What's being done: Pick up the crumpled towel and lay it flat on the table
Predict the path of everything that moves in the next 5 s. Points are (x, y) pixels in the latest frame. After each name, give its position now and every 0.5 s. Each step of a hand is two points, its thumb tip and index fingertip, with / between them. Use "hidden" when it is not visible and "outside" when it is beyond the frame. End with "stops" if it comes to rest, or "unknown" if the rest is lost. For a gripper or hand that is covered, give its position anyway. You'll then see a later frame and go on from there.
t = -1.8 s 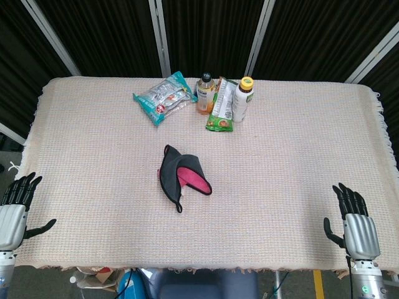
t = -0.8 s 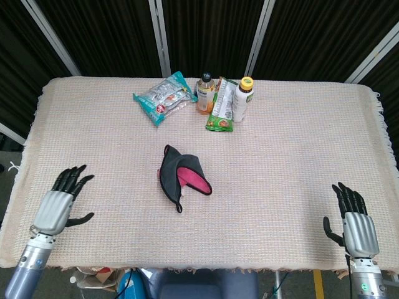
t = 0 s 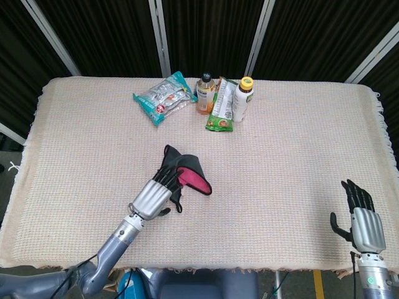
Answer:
grey and pink towel: (182, 176) (182, 176) (182, 176) (181, 176) (181, 176) (183, 175) (182, 174) (187, 171) (196, 168) (212, 159) (234, 148)
left robot hand: (170, 209)/(183, 171) (177, 203)/(188, 183) (170, 203)/(180, 184) (169, 203)/(180, 185) (173, 199)/(182, 184) (182, 199)/(189, 189) (177, 193)/(183, 185) (185, 176)/(190, 169) (208, 155)/(213, 146) (234, 133)/(240, 121) (256, 119)/(263, 106)
right robot hand: (332, 213)/(342, 181) (334, 212)/(343, 181) (334, 212)/(343, 181) (334, 212)/(344, 181) (333, 212)/(343, 181) (333, 212)/(343, 181) (331, 213)/(341, 181) (332, 212)/(341, 181) (321, 201)/(330, 170) (301, 188)/(307, 158) (280, 180)/(283, 154)

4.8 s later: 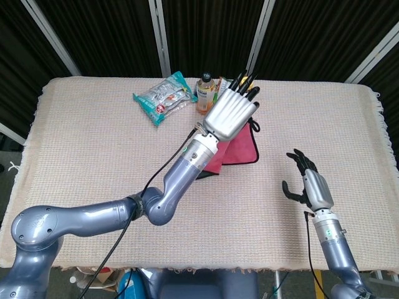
grey and pink towel: (228, 148) (242, 148) (239, 145) (225, 141) (221, 140) (225, 142) (228, 145) (228, 149) (224, 150) (225, 147) (227, 144)
left robot hand: (251, 120)/(257, 107) (264, 119)/(270, 105) (252, 117)/(257, 108) (227, 116)/(230, 110) (224, 117)/(227, 111) (233, 120)/(236, 114) (239, 124)/(242, 118) (239, 127)/(242, 121) (229, 125)/(231, 119) (216, 120)/(217, 115) (206, 124)/(208, 119)
right robot hand: (284, 181)/(287, 154) (274, 178)/(278, 153) (275, 178)/(280, 153) (268, 181)/(271, 156) (256, 180)/(262, 155) (239, 183)/(251, 149) (229, 178)/(245, 146) (226, 169)/(243, 145) (234, 162)/(243, 147) (246, 156)/(254, 143) (251, 150)/(256, 137)

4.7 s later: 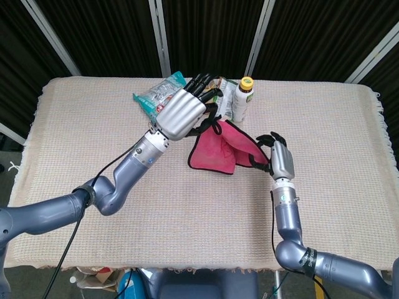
grey and pink towel: (225, 147) (228, 143) (222, 130) (219, 123) (222, 126) (225, 130) (223, 137) (225, 147) (226, 162) (221, 176) (218, 185)
left robot hand: (213, 121)/(214, 115) (202, 126)/(204, 121) (191, 118)/(193, 112) (184, 113)/(186, 107) (187, 113)/(189, 107) (191, 119)/(193, 113) (189, 132)/(191, 126) (182, 148)/(184, 142) (176, 171)/(178, 166) (171, 192)/(173, 186) (166, 200)/(168, 195)
right robot hand: (250, 155)/(257, 144) (251, 146)/(256, 132) (252, 131)/(258, 118) (252, 122)/(258, 110) (255, 121)/(260, 109) (256, 122)/(261, 111) (253, 134)/(257, 123) (254, 151)/(259, 140) (255, 175)/(260, 164) (253, 196)/(256, 184) (249, 209)/(252, 198)

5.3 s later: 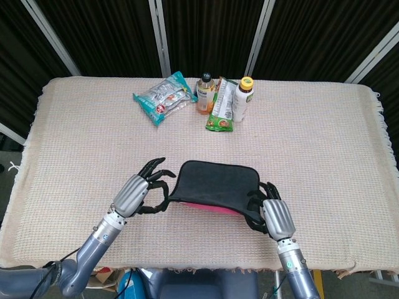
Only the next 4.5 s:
grey and pink towel: (217, 188) (218, 191) (219, 194) (219, 197) (219, 199) (219, 201) (218, 205) (217, 209) stops
left robot hand: (165, 204)/(167, 198) (170, 213)/(171, 207) (174, 220)/(176, 214) (175, 223)/(177, 218) (174, 225)/(177, 220) (175, 228)/(178, 221) (174, 240)/(186, 216) (168, 229)/(177, 204) (143, 217)/(149, 184) (84, 220)/(79, 178)
right robot hand: (246, 216)/(249, 205) (244, 224)/(246, 212) (247, 228)/(249, 217) (247, 233)/(249, 221) (246, 237)/(248, 225) (248, 241)/(248, 226) (250, 245)/(246, 209) (259, 237)/(257, 201) (277, 226)/(279, 192) (301, 219)/(308, 184)

